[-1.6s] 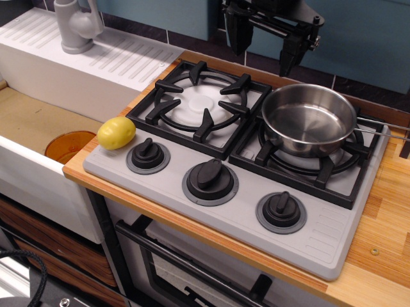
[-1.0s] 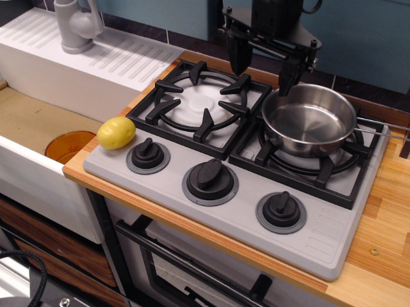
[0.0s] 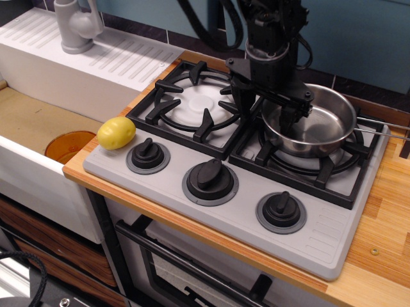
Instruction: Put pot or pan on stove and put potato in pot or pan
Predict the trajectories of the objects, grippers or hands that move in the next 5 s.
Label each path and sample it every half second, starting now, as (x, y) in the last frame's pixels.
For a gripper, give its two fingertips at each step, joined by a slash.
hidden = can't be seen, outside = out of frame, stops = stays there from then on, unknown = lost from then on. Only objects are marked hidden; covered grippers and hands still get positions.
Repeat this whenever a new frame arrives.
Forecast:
steel saucepan with wire handle: (310, 120) (312, 128) (304, 118) (281, 82) (258, 46) (223, 30) (206, 47) (199, 70) (203, 85) stops
black robot gripper: (244, 115)/(285, 134) (253, 122)/(275, 132) (251, 112)/(262, 116) (233, 74)/(243, 77) (214, 36)/(224, 39) (185, 18)/(193, 22) (170, 38)/(178, 42) (164, 57)/(174, 62) (168, 45)/(189, 58) (161, 24)/(194, 44) (153, 22)/(186, 44)

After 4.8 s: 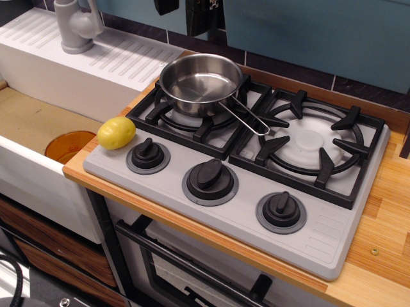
yellow toy potato: (116, 133) (116, 133) (116, 133) (116, 133) (116, 133) (116, 133) (115, 133) (115, 134) (113, 135) (108, 90) (141, 60)
black robot gripper: (161, 15)/(193, 36) (140, 33)/(174, 55) (118, 50)/(155, 74) (102, 72)/(142, 97) (98, 100)/(137, 122) (99, 113)/(137, 134) (99, 123)/(136, 142) (100, 133)/(131, 149) (98, 137)/(128, 151) (93, 93)/(125, 106) (126, 65)/(159, 76)

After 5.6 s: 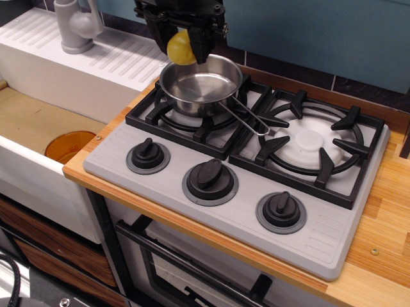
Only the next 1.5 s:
yellow toy potato: (183, 47) (190, 52) (191, 81) (181, 86)
black robot gripper: (166, 54)/(201, 64) (174, 52)/(209, 62) (174, 49)/(217, 61) (154, 55)/(196, 70)

